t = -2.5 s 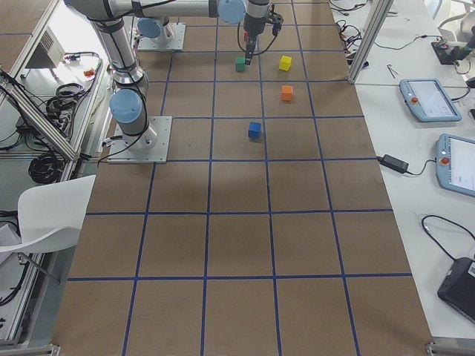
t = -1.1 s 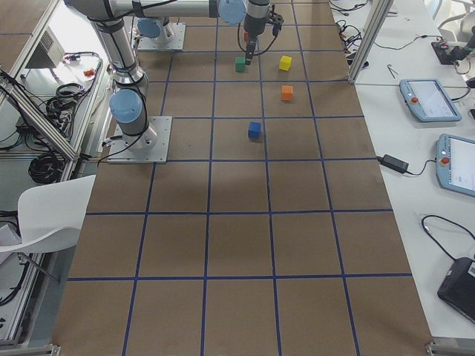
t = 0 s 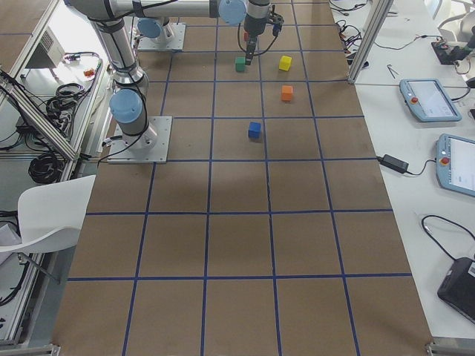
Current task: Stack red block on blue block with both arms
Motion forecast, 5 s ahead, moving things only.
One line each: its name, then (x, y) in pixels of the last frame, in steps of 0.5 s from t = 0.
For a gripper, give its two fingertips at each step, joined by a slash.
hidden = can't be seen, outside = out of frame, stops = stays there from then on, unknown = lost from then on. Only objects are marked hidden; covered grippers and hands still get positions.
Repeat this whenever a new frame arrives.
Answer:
robot's left gripper: outside/(249, 5) outside/(249, 6) outside/(248, 6) outside/(248, 6) outside/(247, 6) outside/(254, 5) (254, 4)/(255, 13) (250, 14)/(249, 23) (249, 22)/(247, 30) (248, 26)/(246, 34) (249, 23)/(247, 29)

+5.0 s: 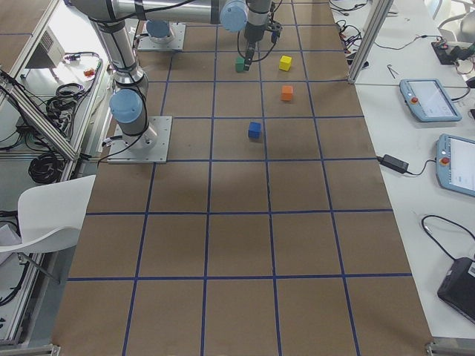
red block: hidden hidden hidden (260, 44) (258, 59) (256, 71) (255, 78) stops
robot's left gripper: (248, 24)/(247, 30) (257, 14)/(256, 20) (261, 23)/(261, 29) (257, 39)/(258, 45) (254, 56)/(255, 61) (255, 67)/(255, 73) (253, 73)/(253, 79) (253, 71)/(253, 80) (258, 57)/(259, 68) (267, 29)/(269, 40) (266, 5)/(267, 15)

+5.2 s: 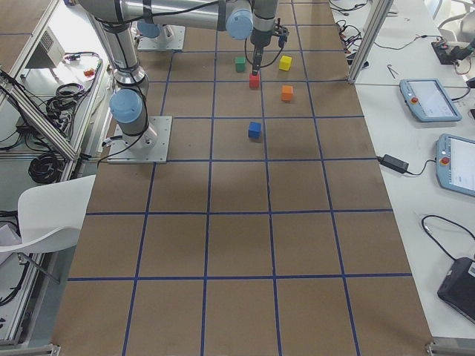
red block: (254, 81) (254, 81) (254, 81) (254, 81) (254, 81) (254, 81) (254, 82) (255, 80) (259, 79) (268, 84) (276, 90)
robot's right gripper: (256, 62)/(255, 75) (260, 65)/(257, 78) (262, 63)/(258, 75) (260, 63)/(257, 75) (258, 64)/(255, 77) (255, 69)/(254, 81) (252, 74)/(251, 85) (251, 77)/(250, 84) (255, 70)/(255, 77) (267, 70)/(266, 77) (274, 85)/(274, 93)

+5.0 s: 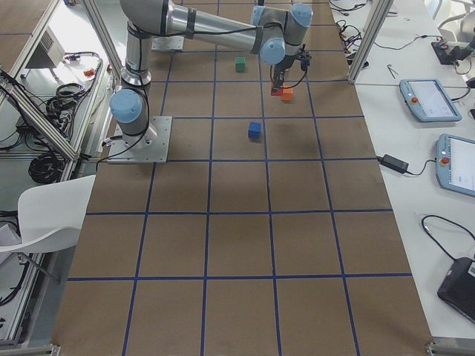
red block: (277, 89) (271, 102) (265, 115) (262, 118) (258, 121) stops
robot's right gripper: (274, 83)/(274, 91) (271, 101)/(271, 110) (263, 110)/(263, 118) (261, 115)/(259, 124) (256, 116)/(254, 124) stops

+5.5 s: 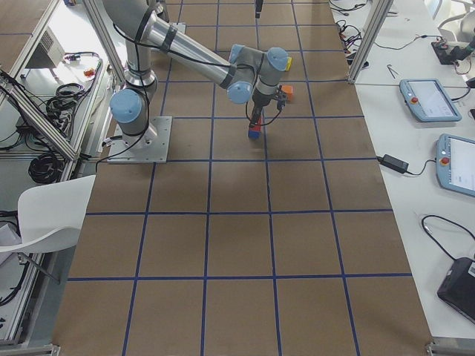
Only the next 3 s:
robot's left gripper: (256, 8)/(256, 17) (256, 6)/(256, 16) outside/(253, 9) outside outside stops
robot's right gripper: (254, 114)/(252, 127) (258, 107)/(255, 121) (264, 84)/(263, 97) (263, 67)/(263, 80) (258, 54)/(258, 68) (255, 50)/(255, 64) (255, 51)/(255, 65)

